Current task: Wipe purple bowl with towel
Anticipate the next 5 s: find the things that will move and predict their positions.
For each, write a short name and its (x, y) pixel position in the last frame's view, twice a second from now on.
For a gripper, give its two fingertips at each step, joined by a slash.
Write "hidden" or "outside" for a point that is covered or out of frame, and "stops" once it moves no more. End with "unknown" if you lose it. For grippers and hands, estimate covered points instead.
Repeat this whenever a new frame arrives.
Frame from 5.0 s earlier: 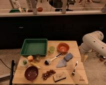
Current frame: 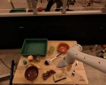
robot's right gripper: (68, 71)/(65, 59) (68, 71)/(66, 60) (67, 72)/(65, 60) (66, 72)/(65, 61) (66, 71)/(62, 60) (65, 70)/(60, 60) (65, 70)/(60, 60) (64, 69)/(61, 62) (64, 67)/(62, 64) (64, 64)/(64, 63) (65, 67)/(62, 61)

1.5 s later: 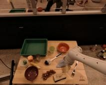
robot's right gripper: (66, 72)/(65, 61) (66, 71)/(62, 60) (65, 70)/(60, 60) (65, 70)/(60, 60) (64, 69)/(61, 62) (64, 67)/(62, 64) (64, 64)/(64, 63) (65, 67)/(62, 61) (66, 69)/(60, 59) (65, 69)/(59, 59) (65, 69)/(59, 60)

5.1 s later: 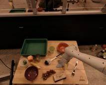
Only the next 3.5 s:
robot's right gripper: (65, 69)/(59, 60) (63, 68)/(61, 63) (62, 65)/(62, 64) (62, 64)/(62, 63) (64, 63)/(63, 62) (63, 62)/(63, 62) (63, 63)/(62, 62) (62, 63)/(62, 62)

